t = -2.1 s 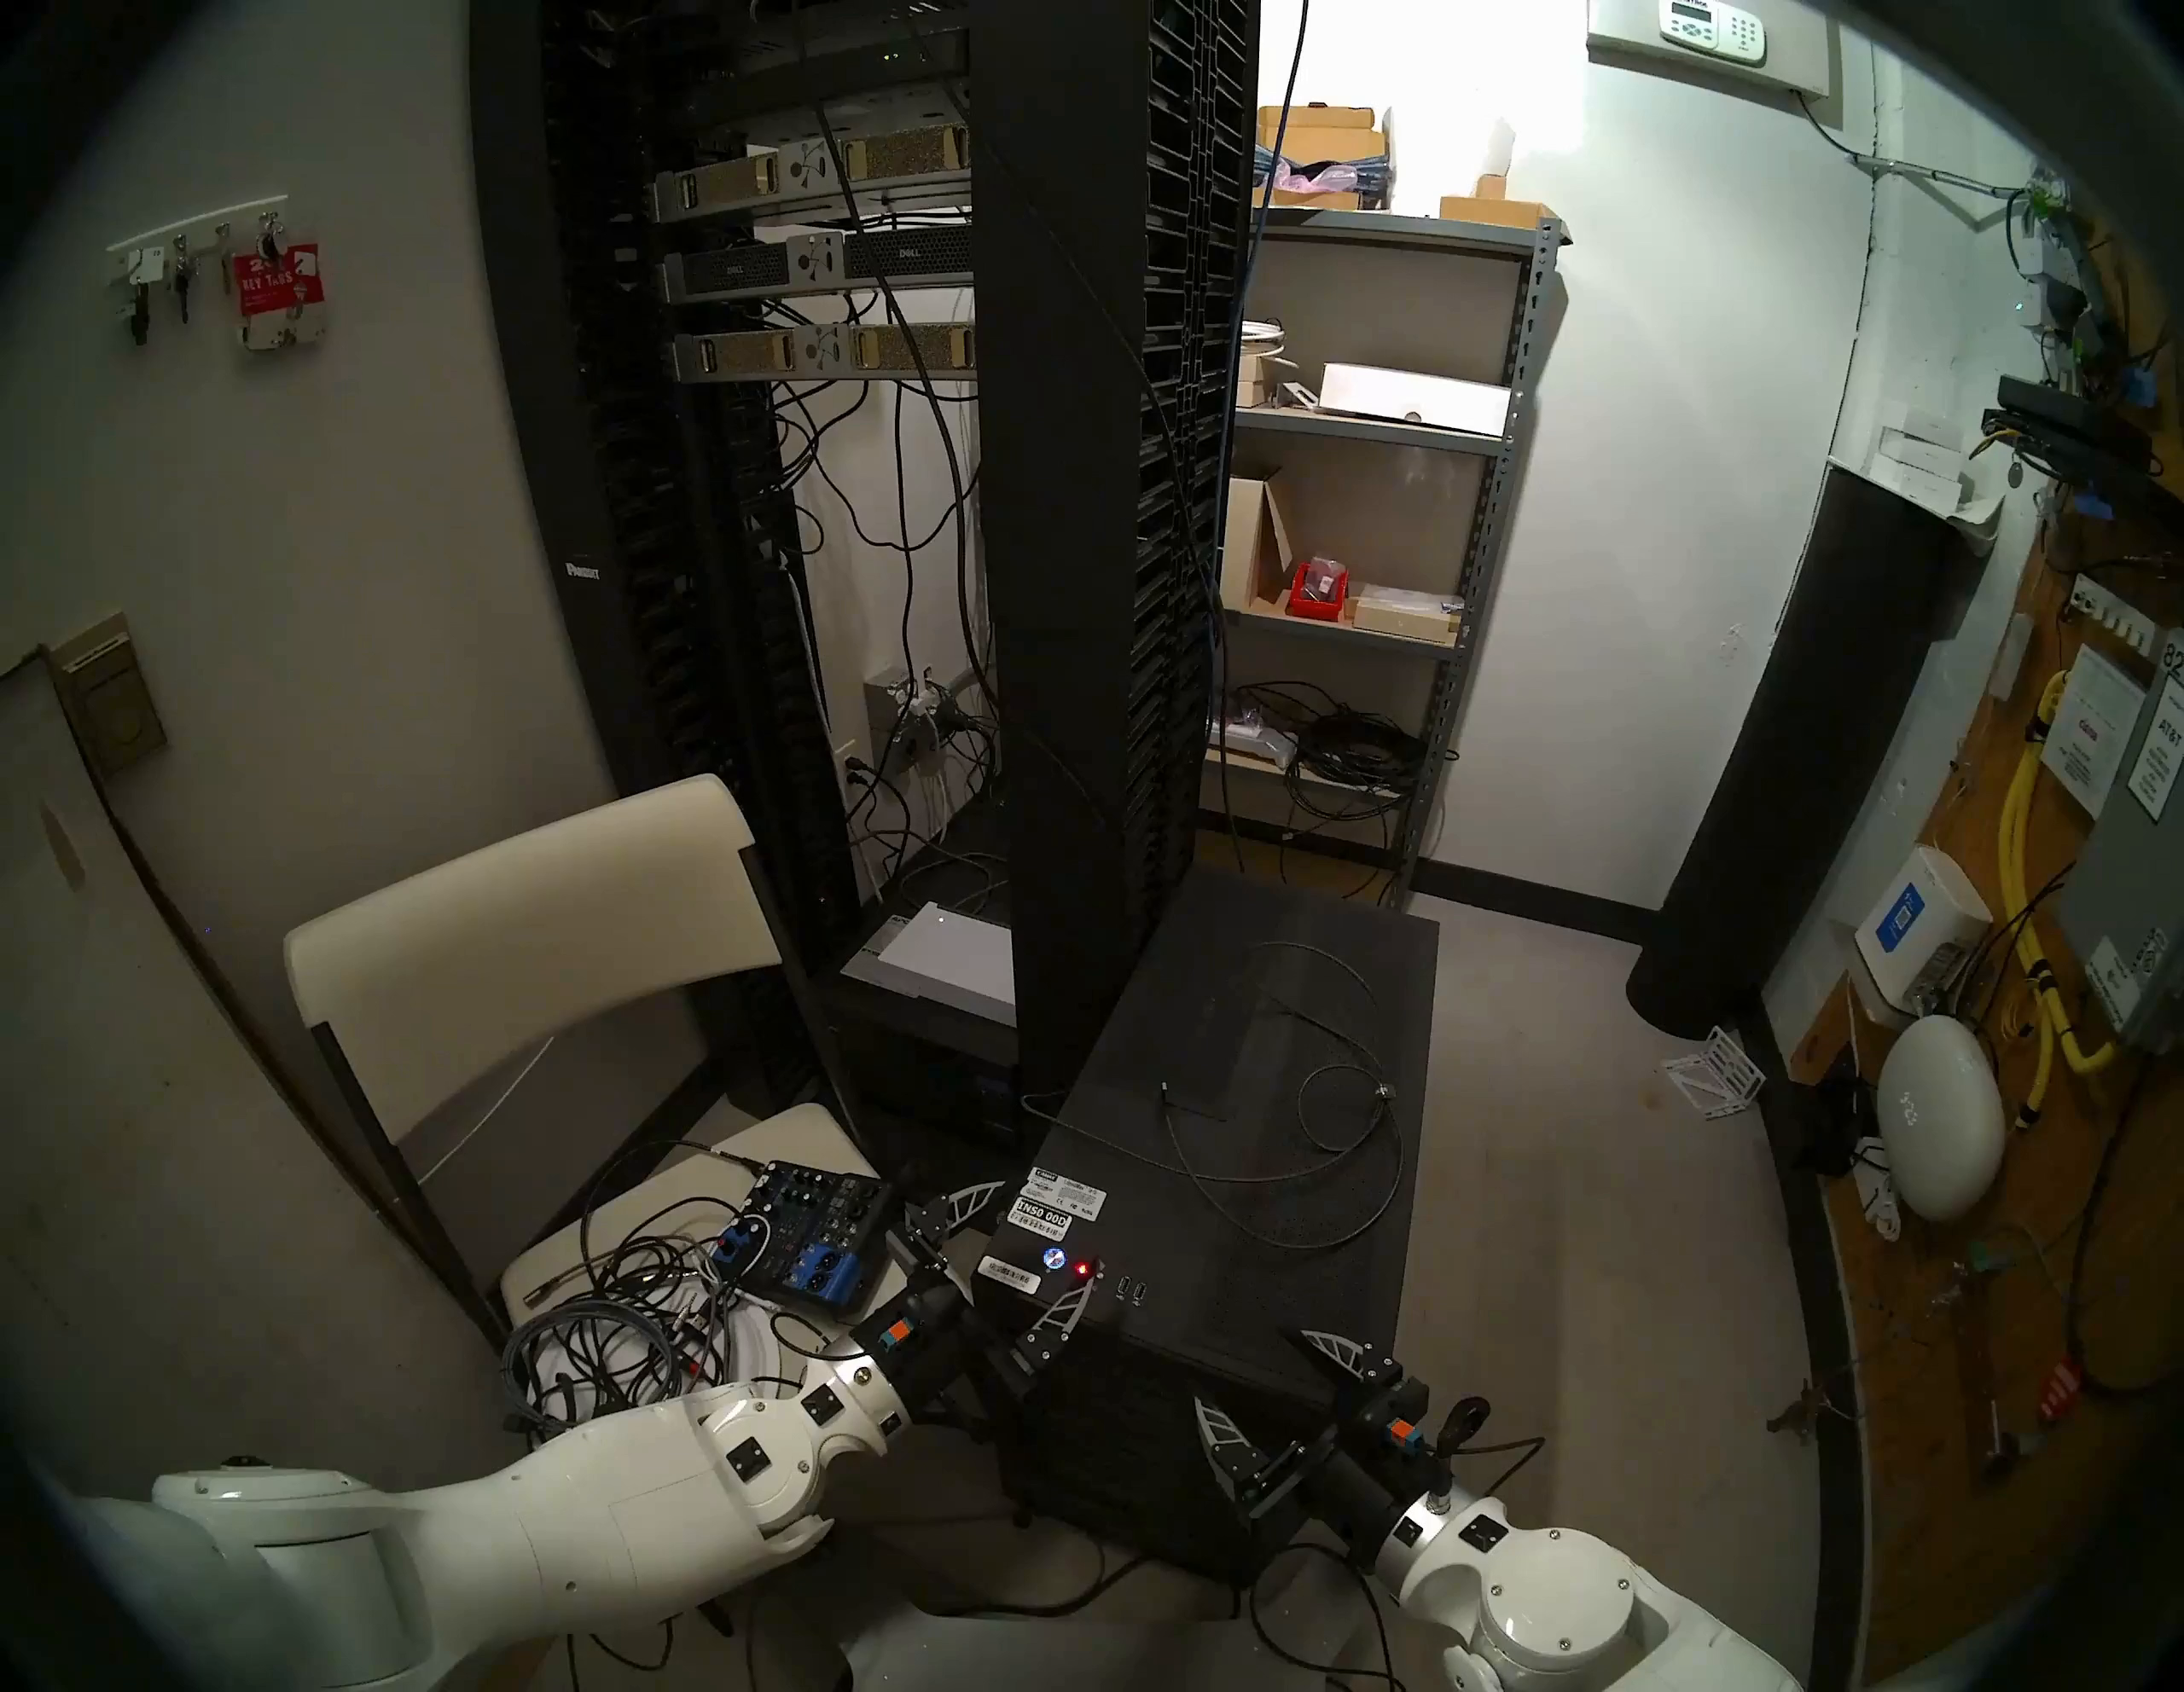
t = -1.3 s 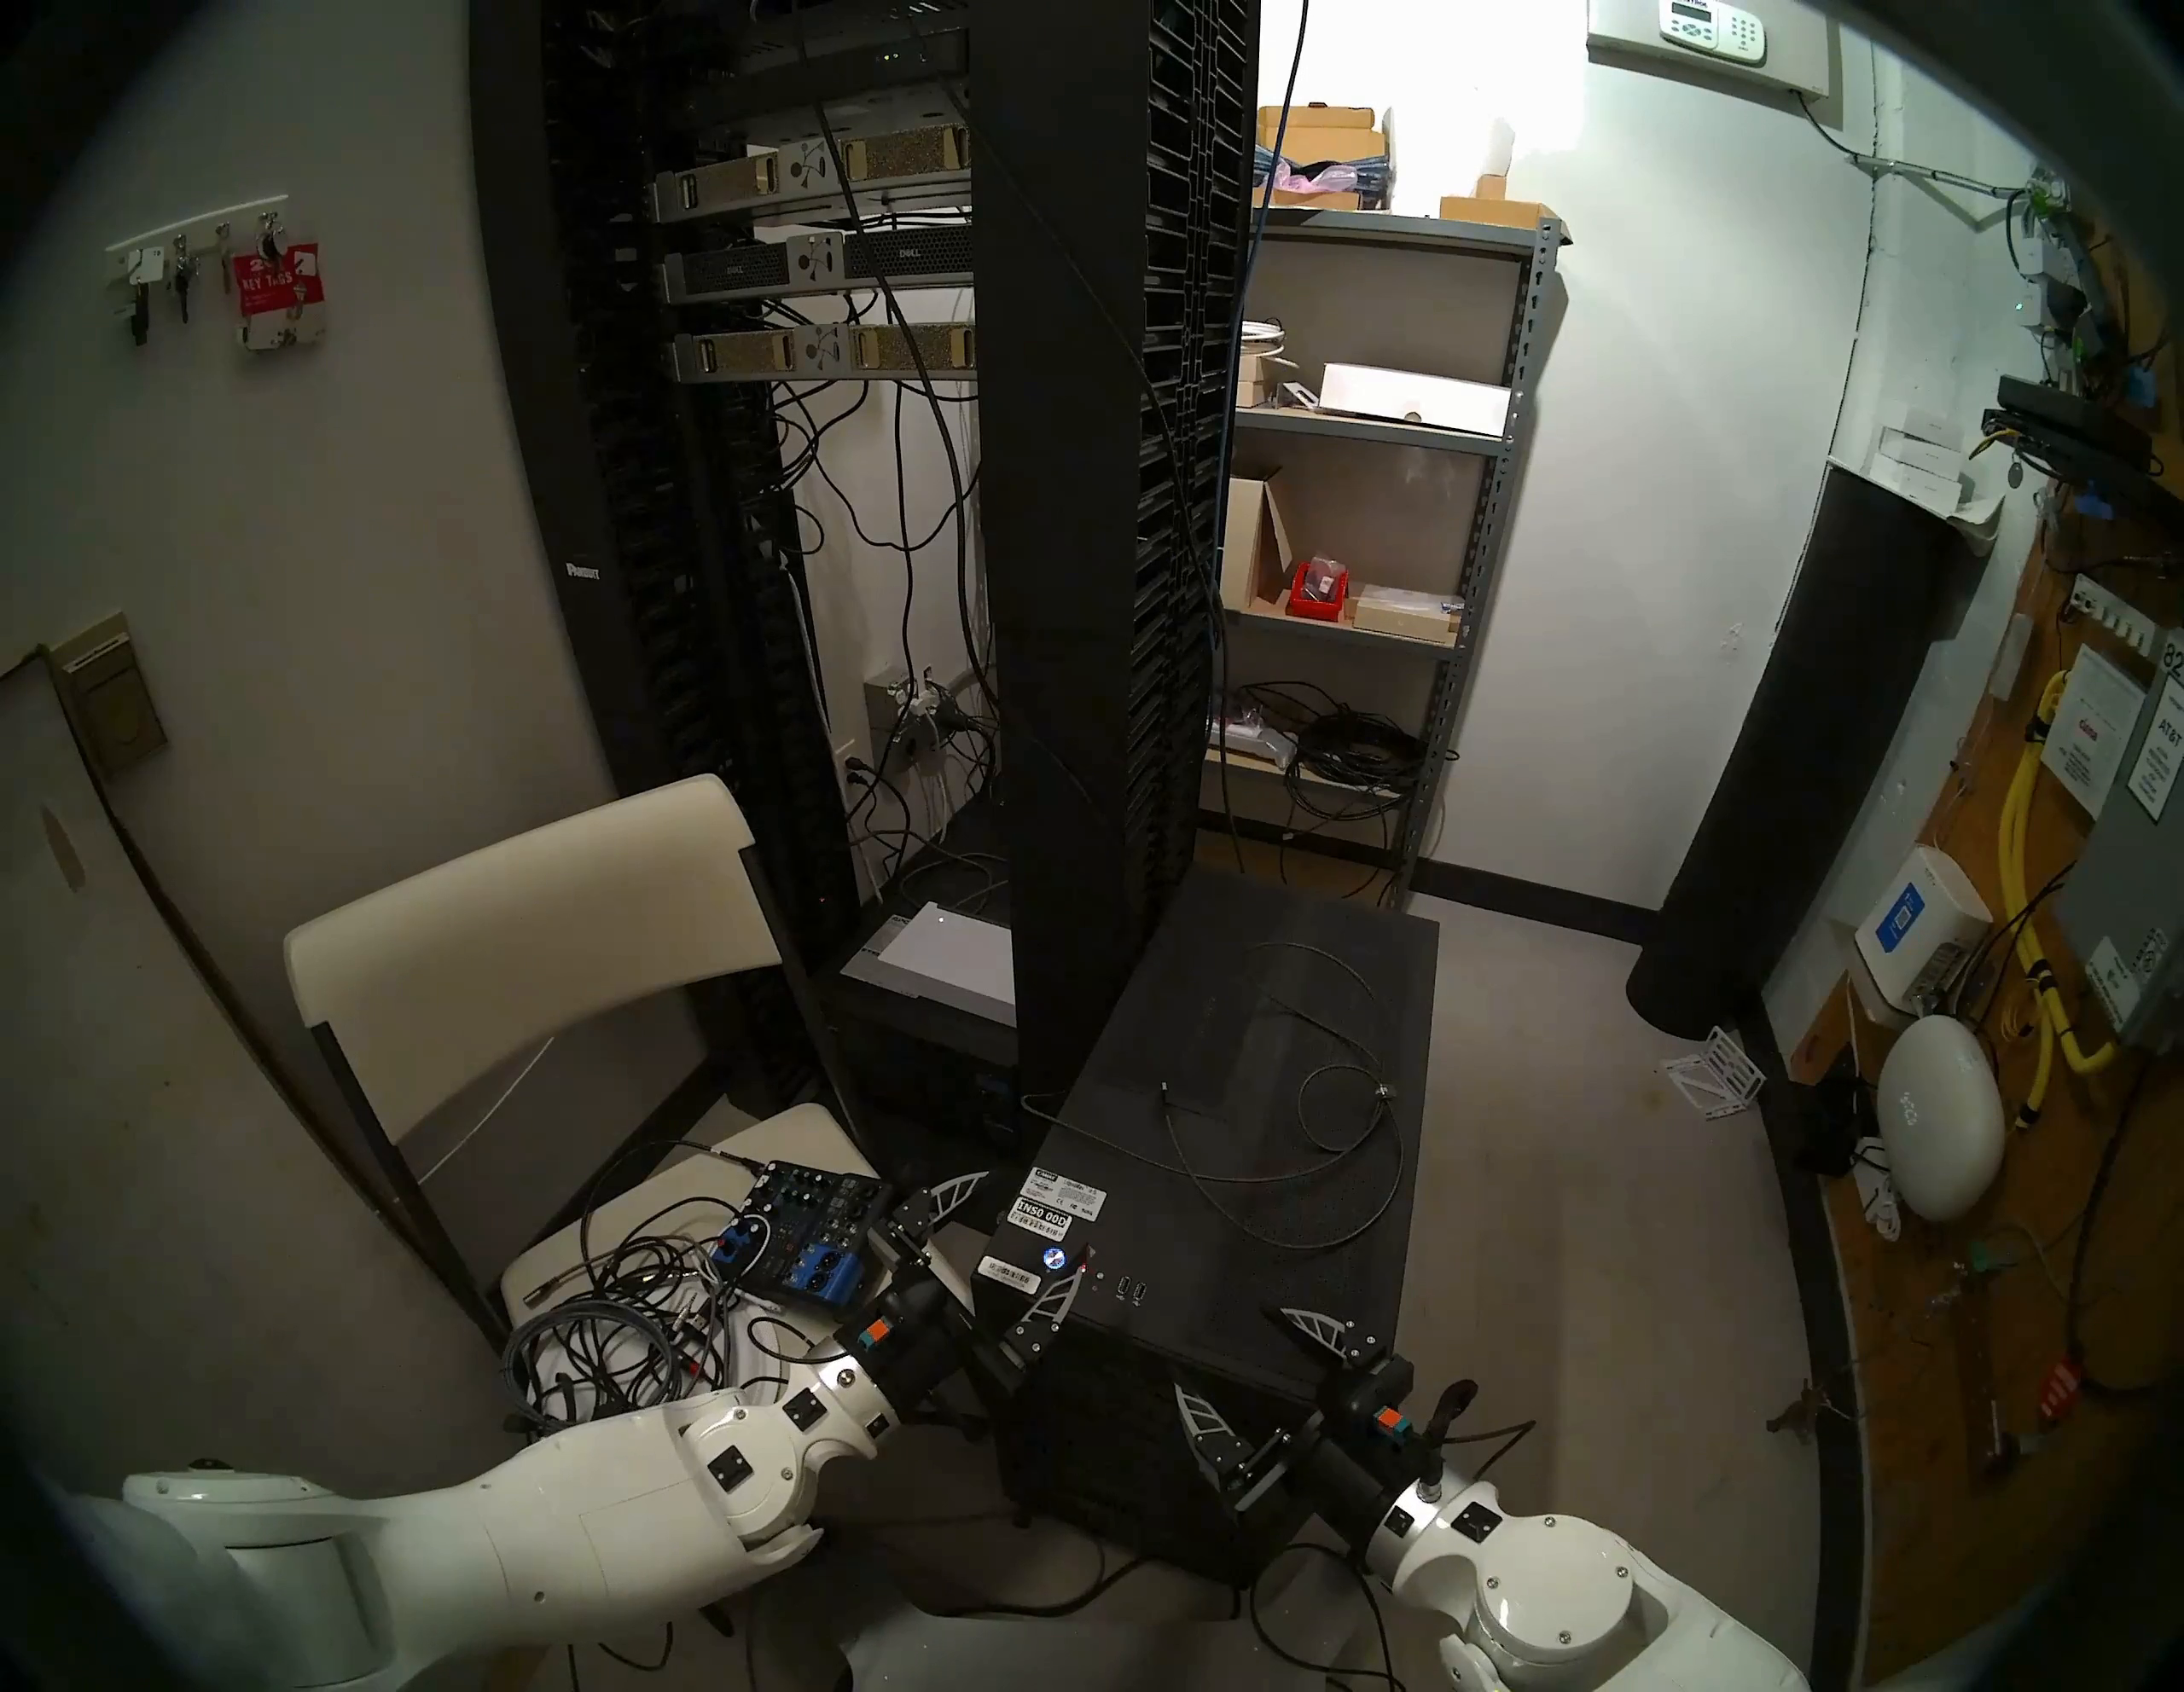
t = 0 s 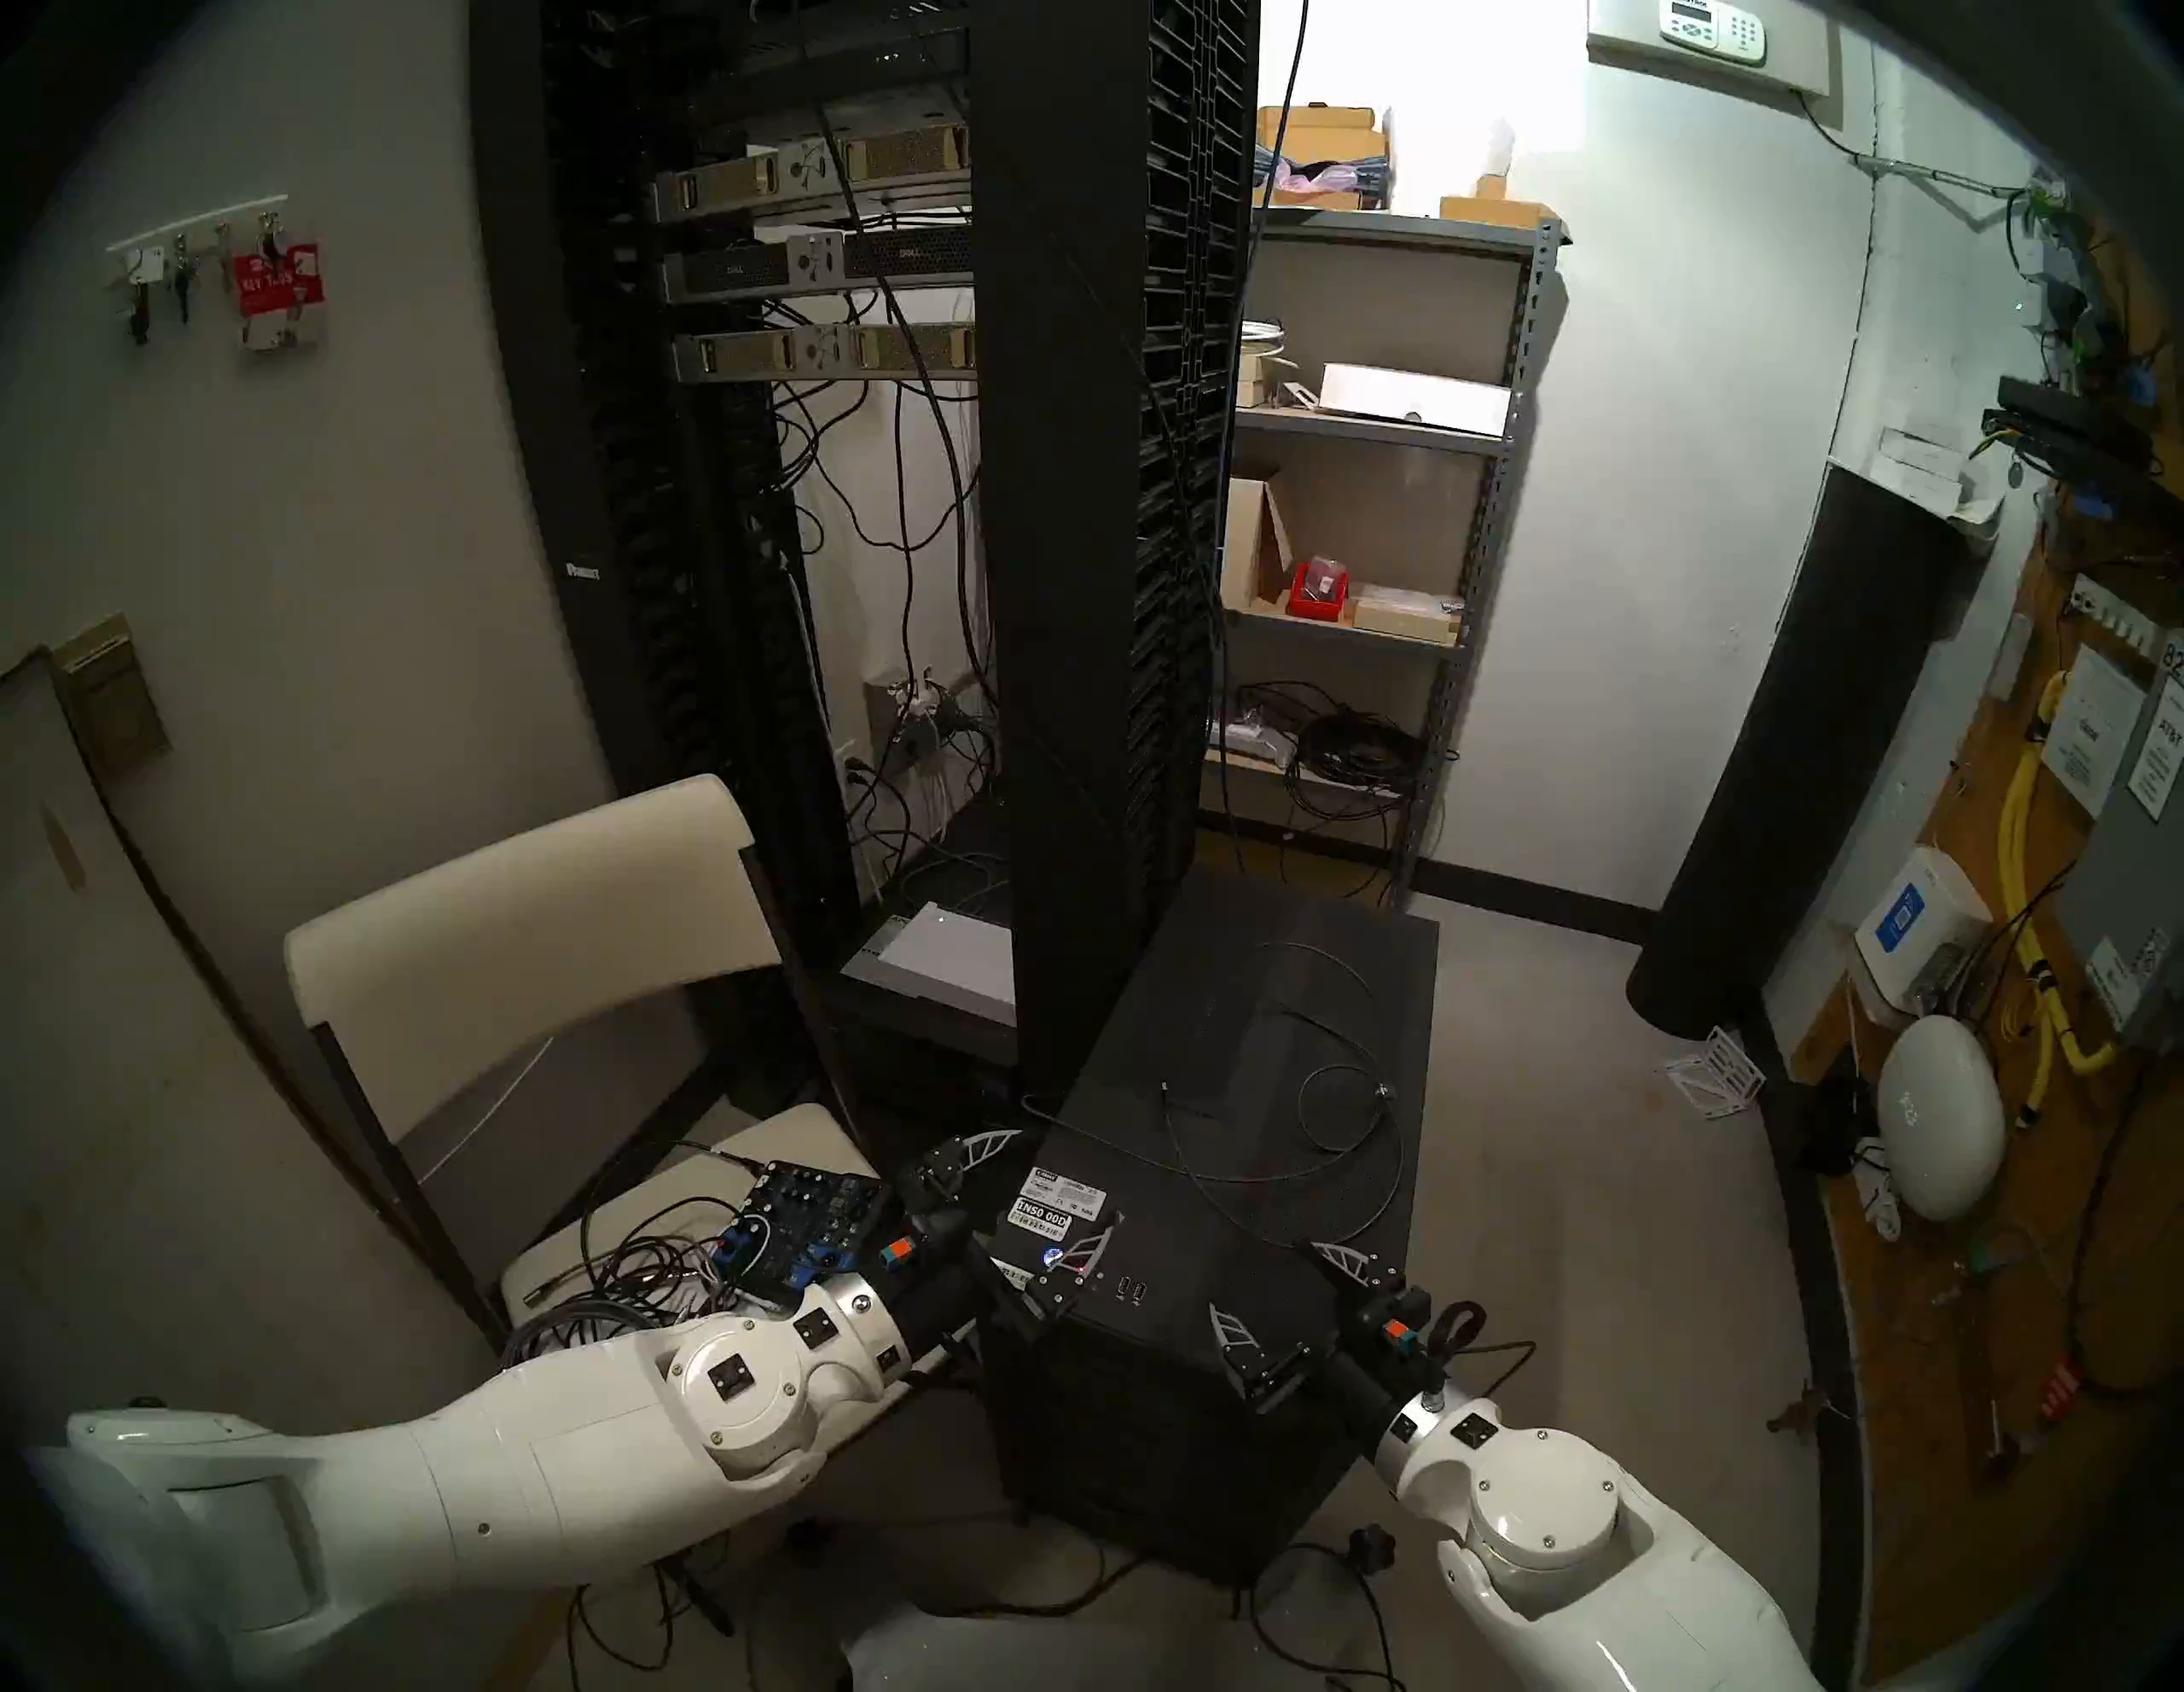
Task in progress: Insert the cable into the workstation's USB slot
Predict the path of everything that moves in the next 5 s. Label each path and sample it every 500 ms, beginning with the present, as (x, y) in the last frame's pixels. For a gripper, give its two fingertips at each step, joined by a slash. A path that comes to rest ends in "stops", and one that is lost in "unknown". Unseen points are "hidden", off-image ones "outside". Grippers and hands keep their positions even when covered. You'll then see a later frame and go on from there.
thin black USB cable: (1276, 1116) (1276, 1116) (1276, 1116) (1276, 1116) (1276, 1116) (1276, 1116) (1276, 1118) (1272, 1136) (1268, 1158) (1262, 1175) (1256, 1182)
robot's left gripper: (1040, 1132)/(1111, 1206) (1023, 1126)/(1094, 1198) (1018, 1129)/(1089, 1202) (1020, 1135)/(1090, 1207) (1020, 1135)/(1090, 1207) (1017, 1133)/(1088, 1204) (1017, 1133)/(1088, 1205) (1029, 1139)/(1099, 1210) (1072, 1174)/(1143, 1229) (1104, 1223)/(1174, 1259) (1102, 1217)/(1174, 1239)
robot's right gripper: (1290, 1242)/(1210, 1291) (1276, 1239)/(1200, 1289) (1269, 1197)/(1194, 1246) (1245, 1202)/(1195, 1235) (1212, 1177)/(1172, 1207) (1204, 1178)/(1166, 1209) (1189, 1173)/(1184, 1178) (1182, 1220)/(1180, 1222) (1204, 1265)/(1201, 1268) (1203, 1283)/(1200, 1285) (1181, 1283)/(1178, 1286)

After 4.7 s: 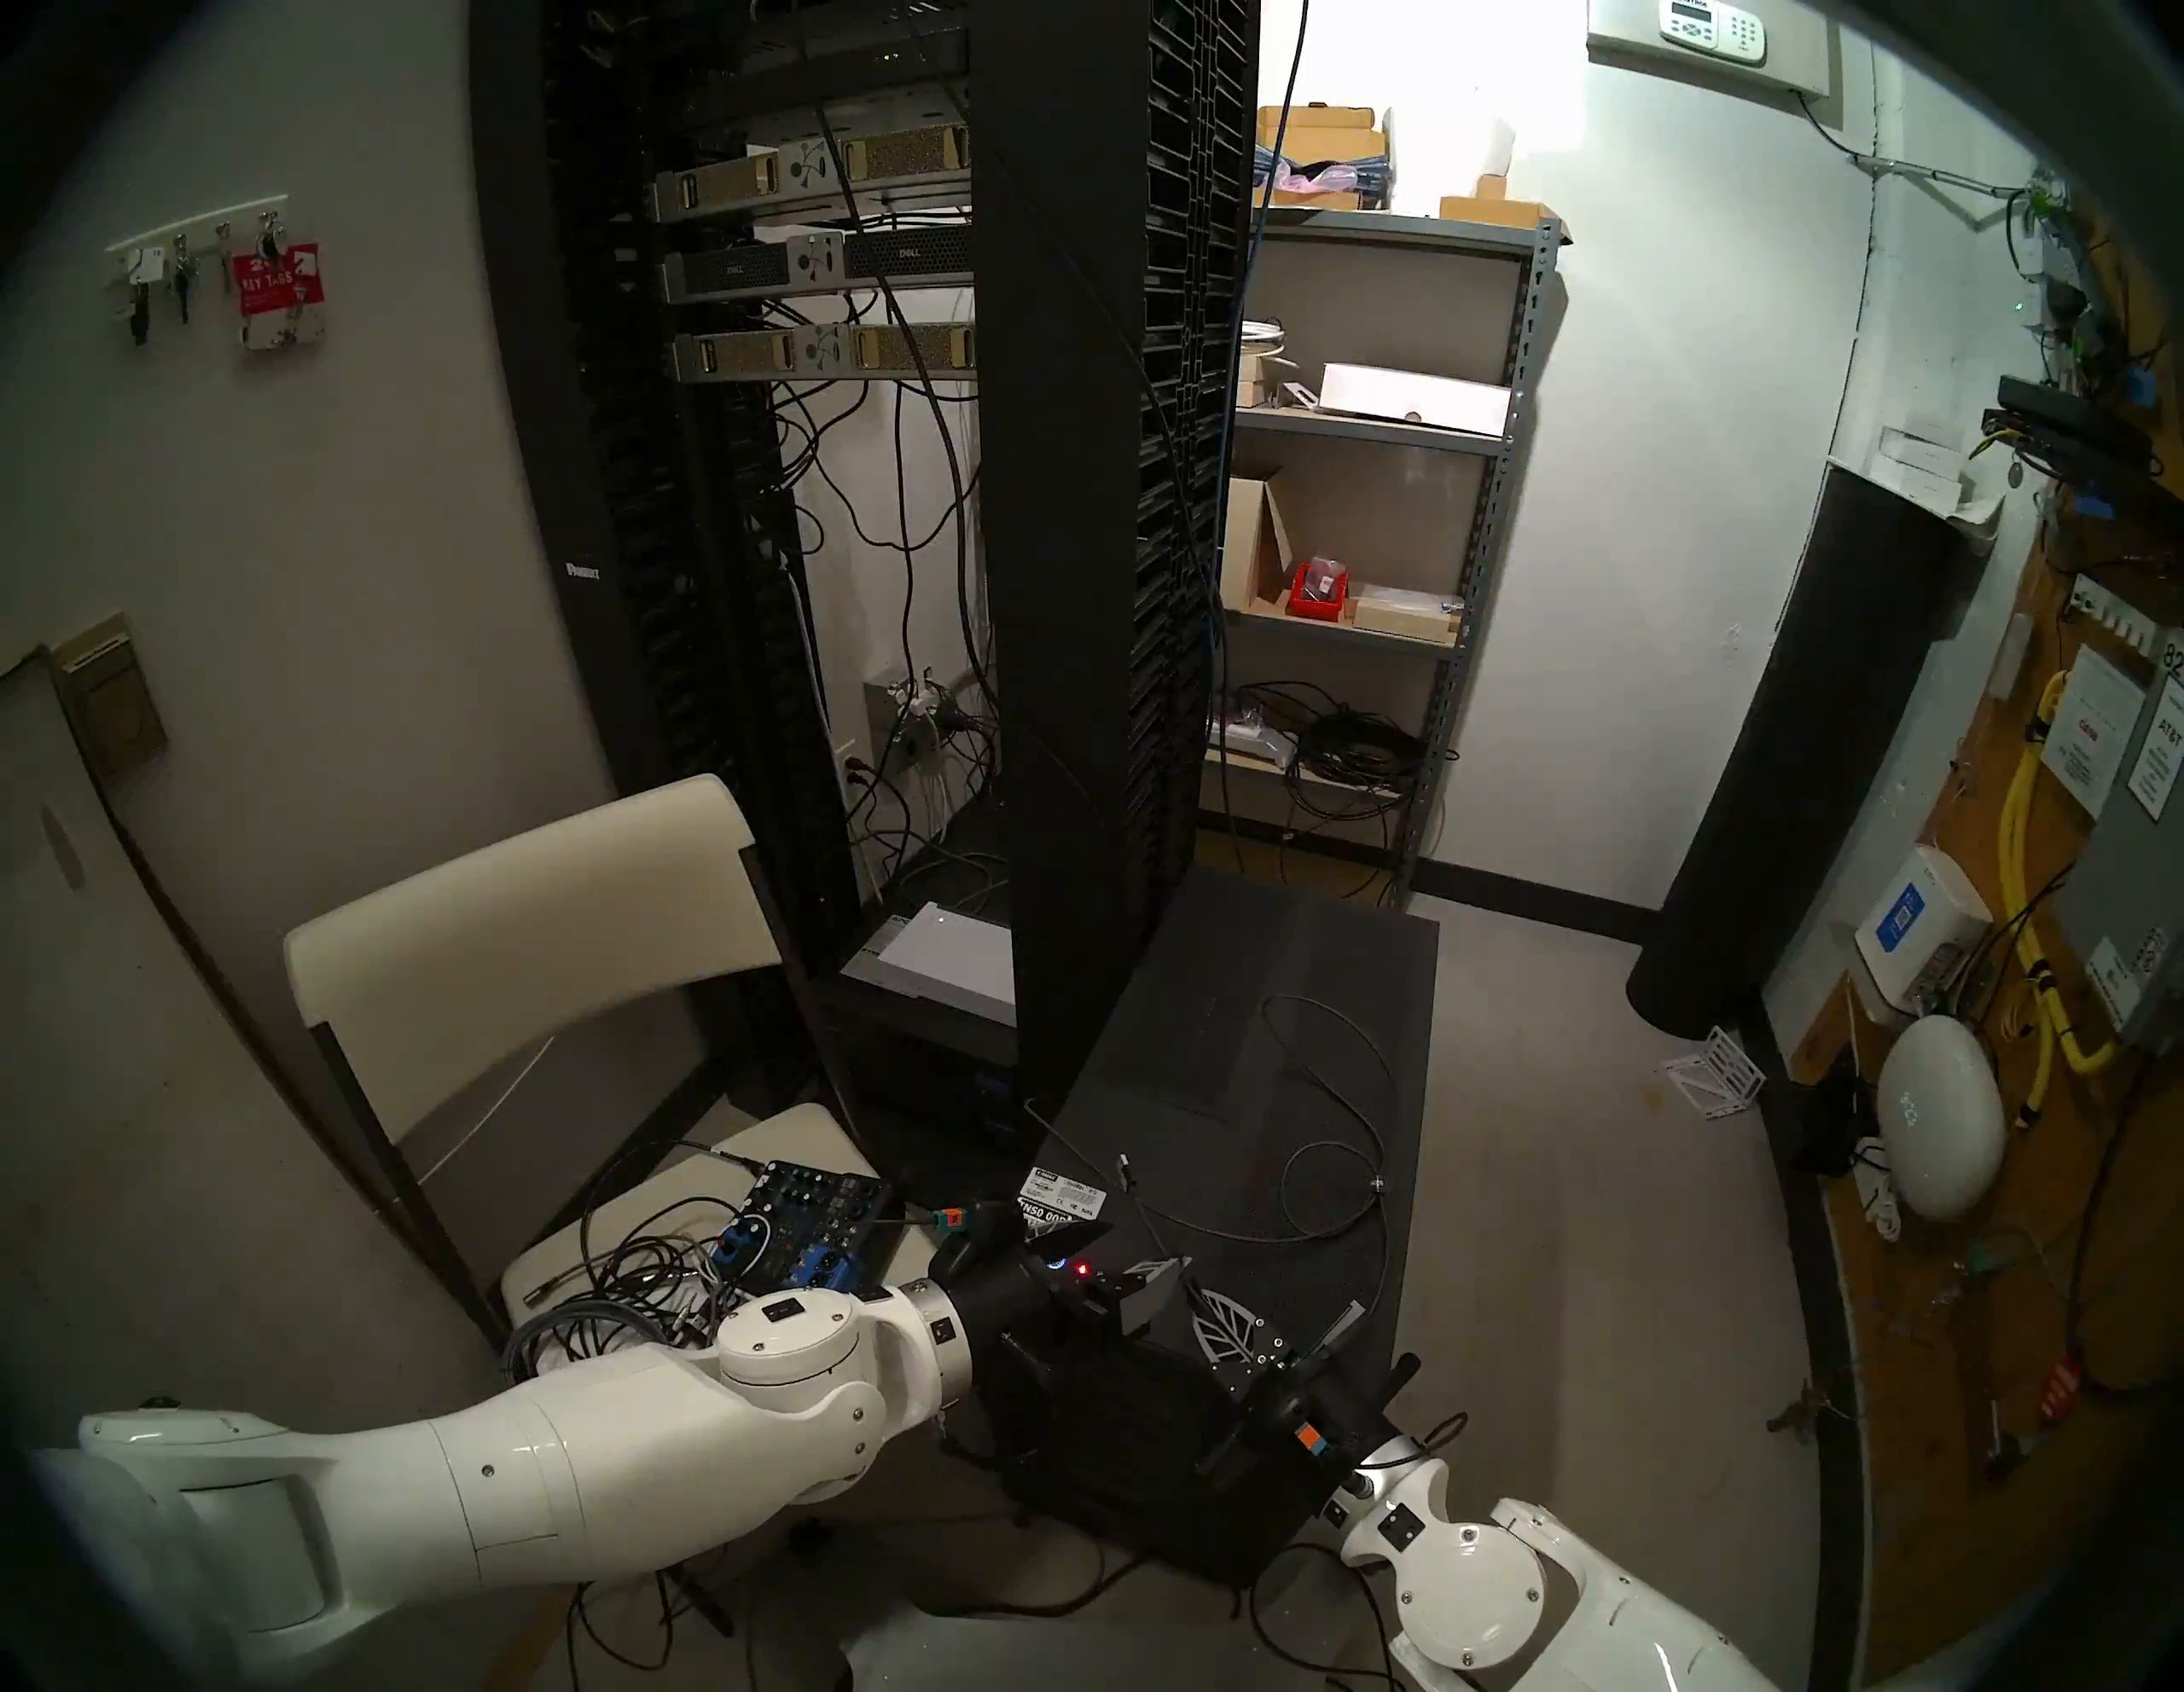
robot's left gripper: (1106, 1221)/(1177, 1250) (1092, 1216)/(1164, 1234) (1086, 1191)/(1154, 1202) (1072, 1203)/(1138, 1208) (1078, 1228)/(1144, 1226) (1074, 1222)/(1139, 1217) (1067, 1222)/(1130, 1214) (1076, 1224)/(1143, 1214) (1079, 1205)/(1149, 1190) (1106, 1208)/(1156, 1197) (1135, 1186)/(1139, 1186)
robot's right gripper: (1193, 1285)/(1190, 1288) (1171, 1285)/(1169, 1288) (1185, 1268)/(1182, 1271) (1196, 1260)/(1194, 1263) (1174, 1260)/(1171, 1262) (1193, 1241)/(1190, 1244) (1183, 1246)/(1181, 1249) (1162, 1252)/(1159, 1255) (1147, 1262)/(1145, 1264) stops

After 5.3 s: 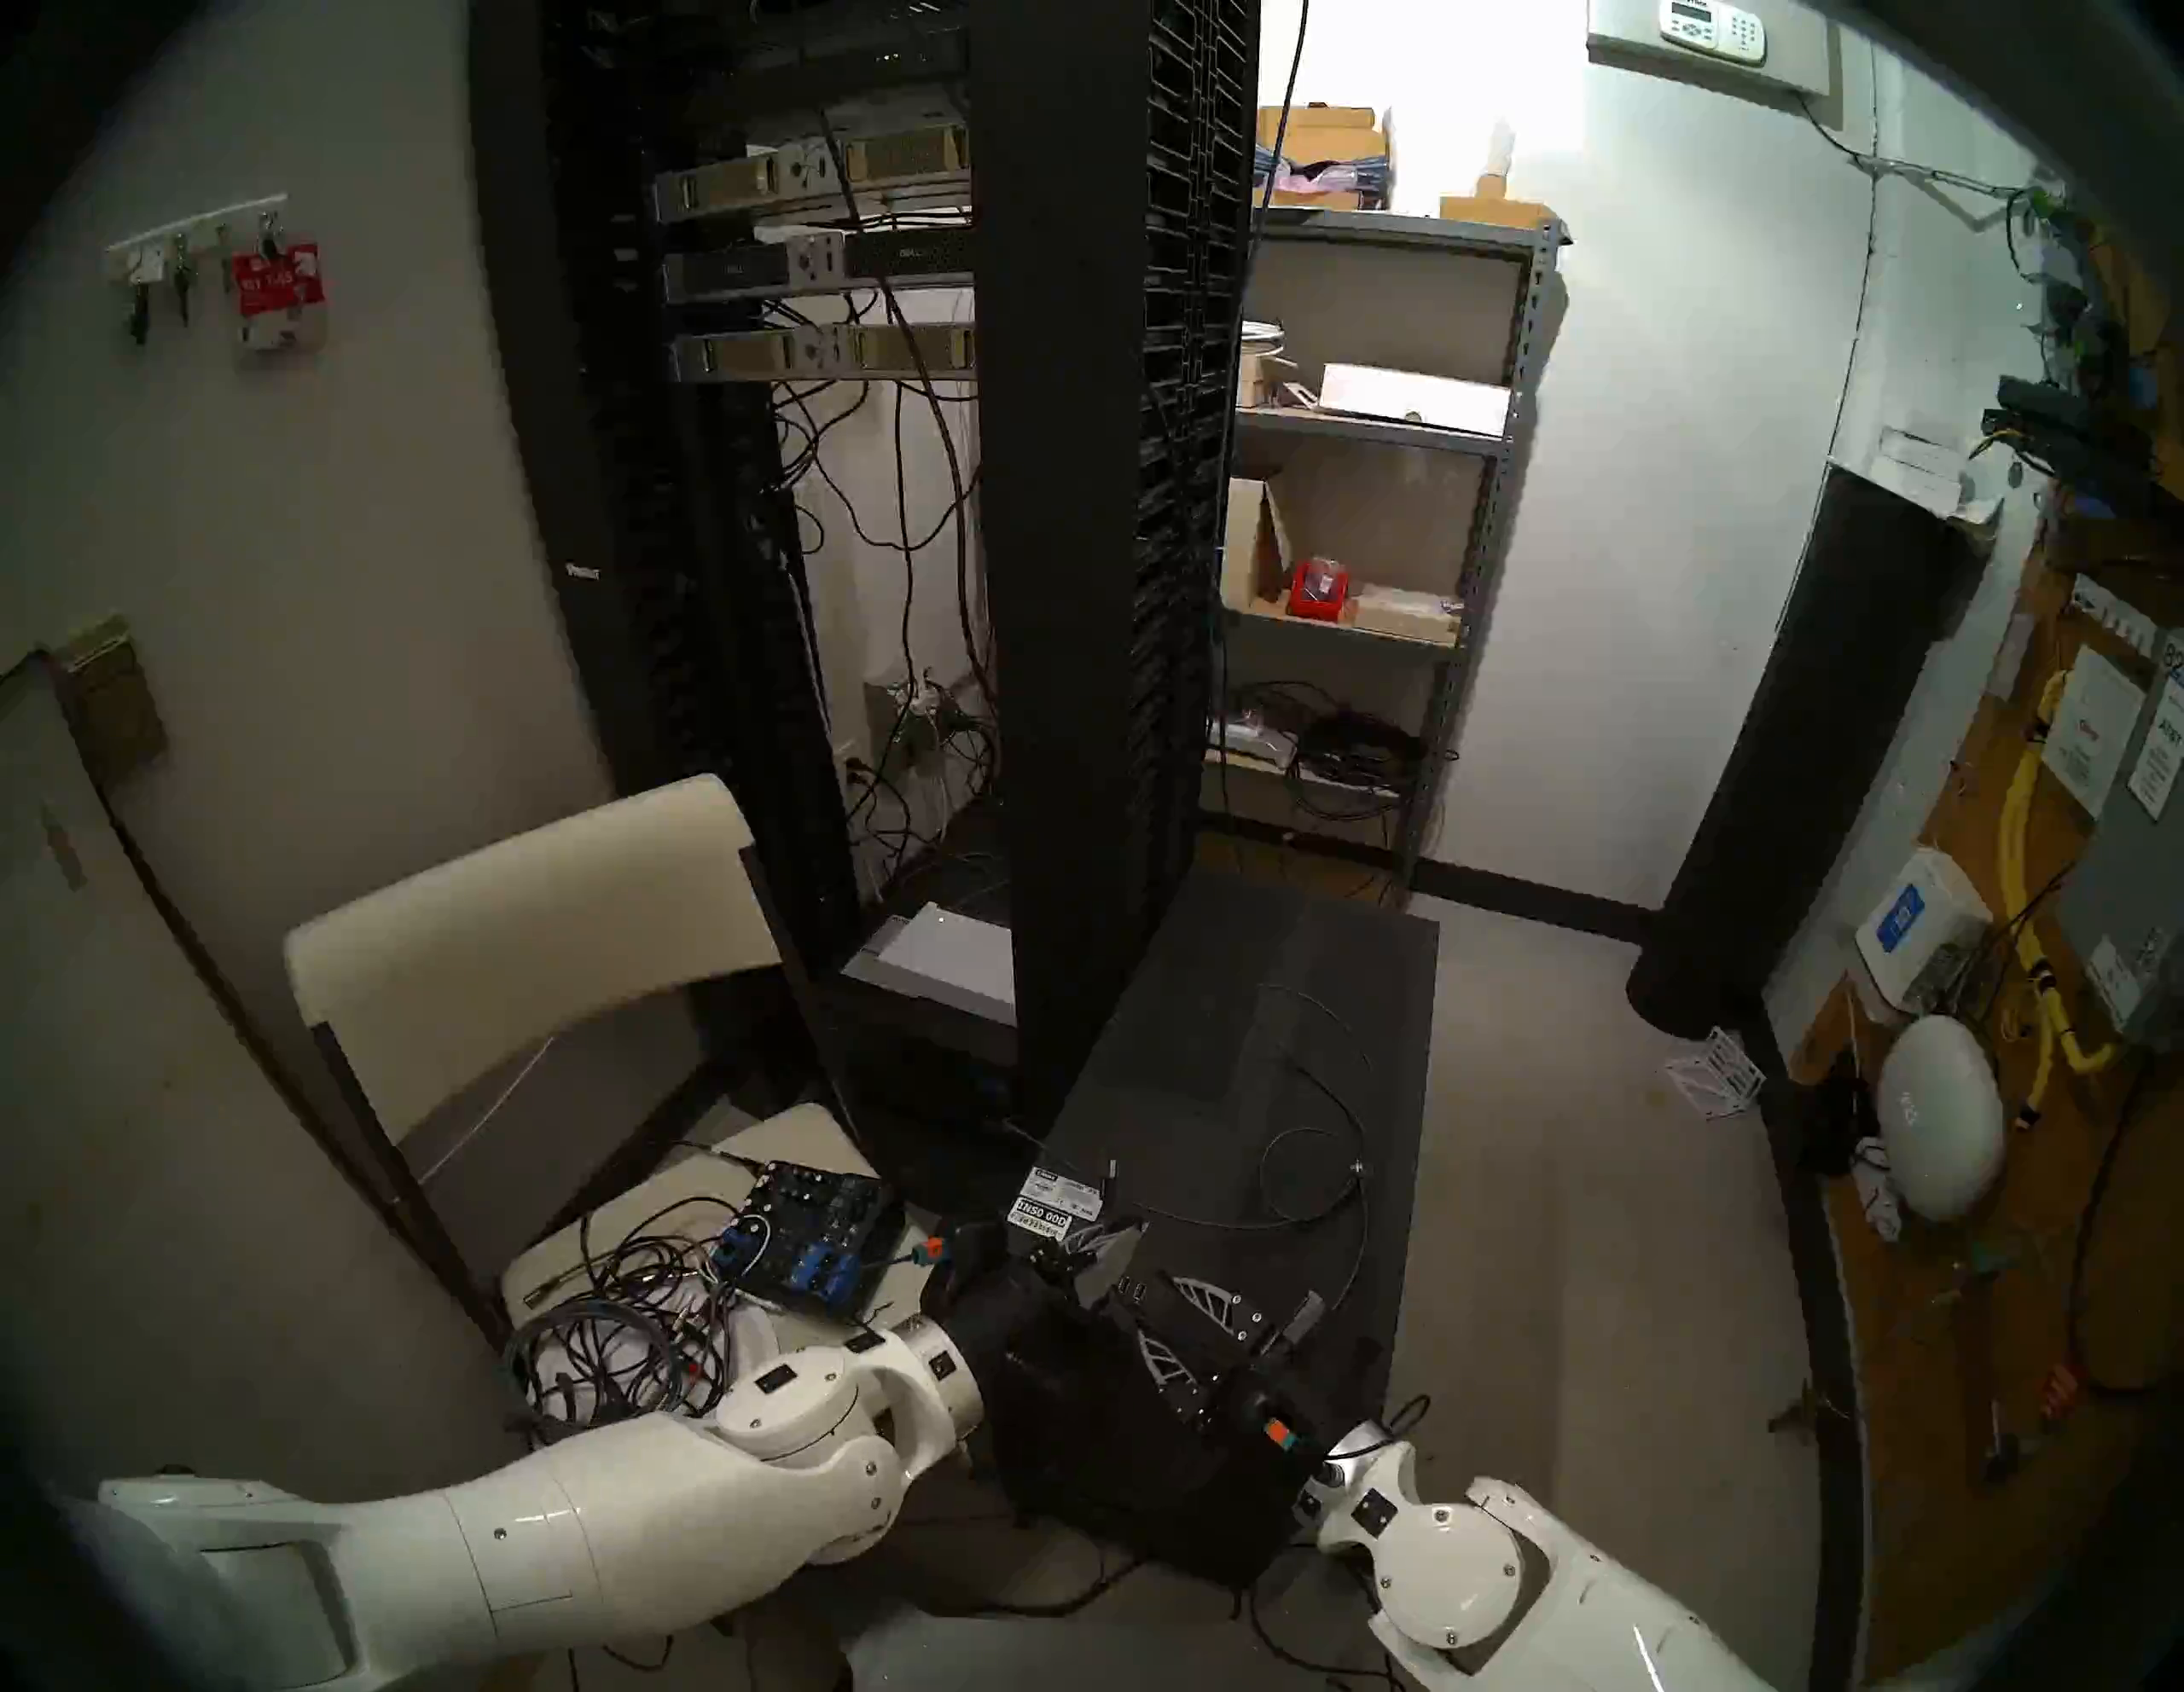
robot's left gripper: (1133, 1217)/(1136, 1218) (1149, 1251)/(1152, 1253) (1171, 1217)/(1175, 1220) (1153, 1245)/(1155, 1247) (1158, 1223)/(1161, 1225) (1150, 1210)/(1153, 1212) (1143, 1165)/(1145, 1166) (1151, 1185)/(1154, 1185) (1126, 1181)/(1129, 1181) stops
robot's right gripper: (1152, 1287)/(1149, 1290) (1194, 1242)/(1118, 1322) (1210, 1238)/(1155, 1285) (1207, 1193)/(1158, 1235) (1172, 1228)/(1136, 1259) (1187, 1206)/(1150, 1238) (1201, 1270)/(1160, 1313) (1182, 1304)/(1142, 1348) (1194, 1281)/(1158, 1318) (1165, 1296)/(1121, 1345) (1159, 1285)/(1131, 1314)

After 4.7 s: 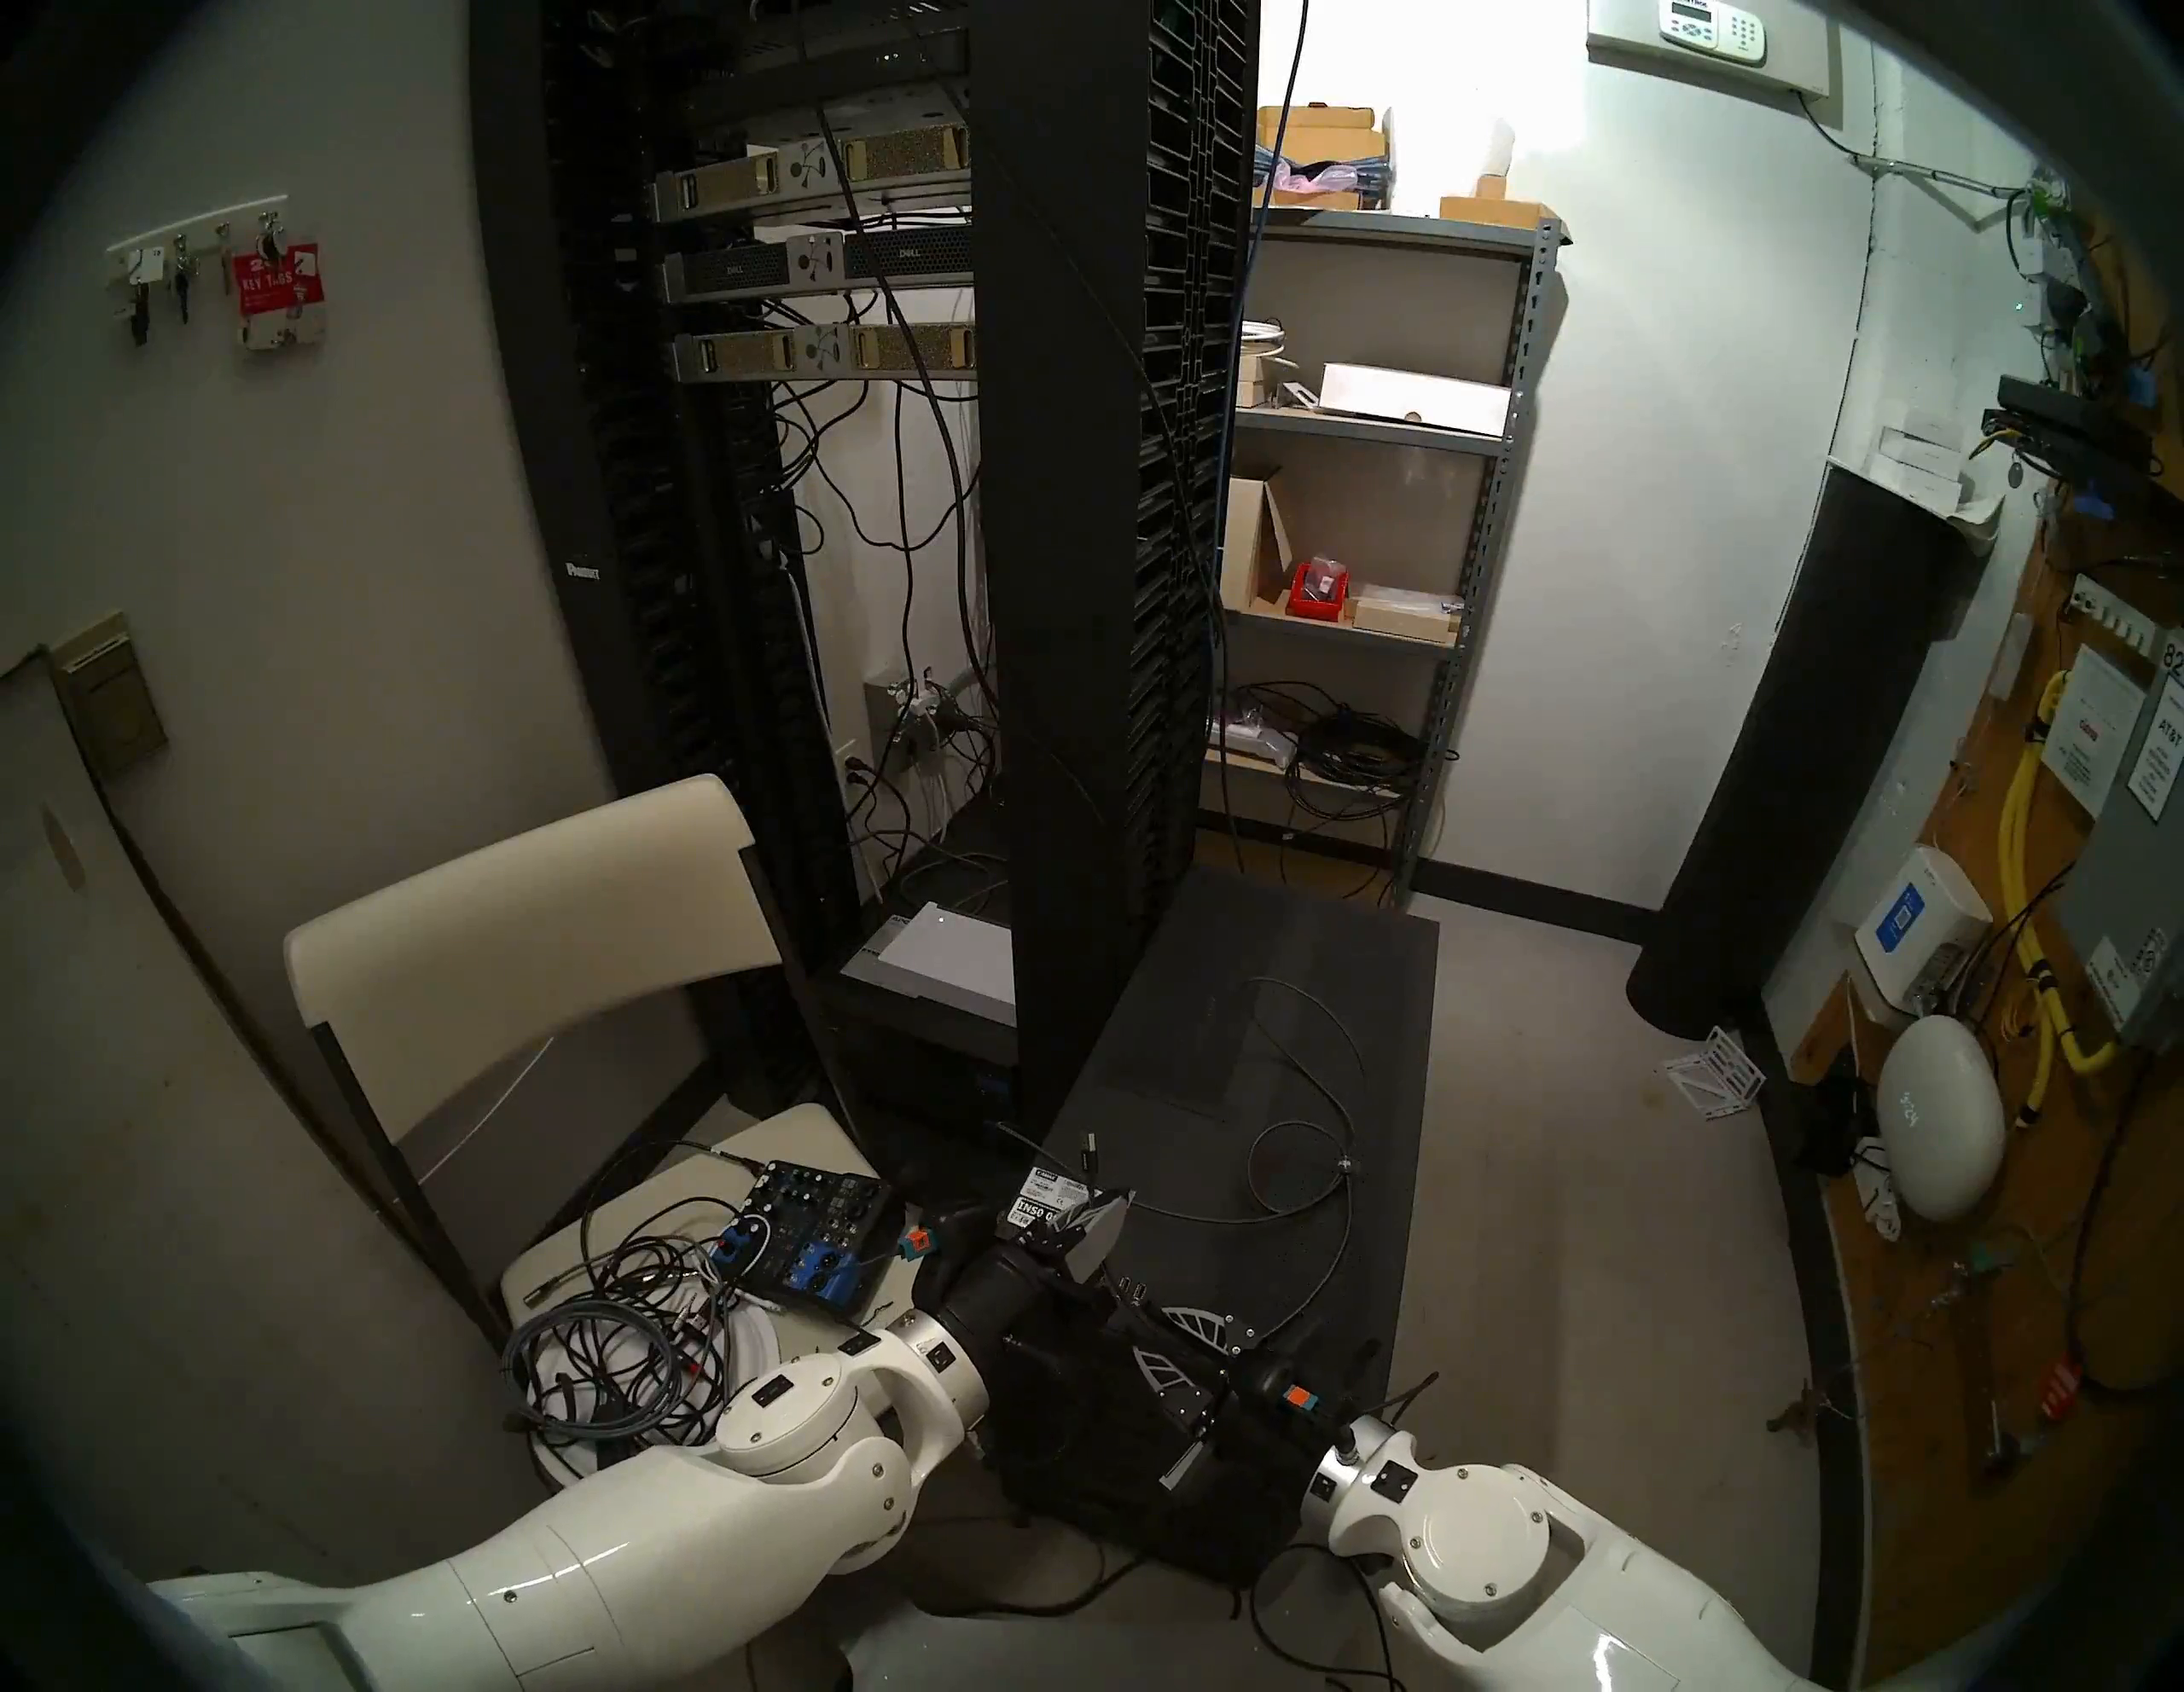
robot's left gripper: (1120, 1189)/(1123, 1190) (1124, 1195)/(1127, 1195) (1130, 1201)/(1151, 1206) (1111, 1181)/(1181, 1203) (1092, 1198)/(1166, 1252) (1045, 1168)/(1121, 1222) (1091, 1195)/(1162, 1278) (1108, 1169)/(1171, 1256) (1118, 1141)/(1174, 1222) (1114, 1134)/(1153, 1187) (1131, 1149)/(1175, 1201)
robot's right gripper: (1159, 1296)/(1118, 1339) (1164, 1281)/(1144, 1303) (1172, 1291)/(1169, 1293) (1192, 1271)/(1189, 1274) (1242, 1244)/(1240, 1247) (1249, 1237)/(1247, 1239) (1239, 1250)/(1236, 1251) (1217, 1278)/(1215, 1279) (1208, 1307)/(1205, 1309) stops

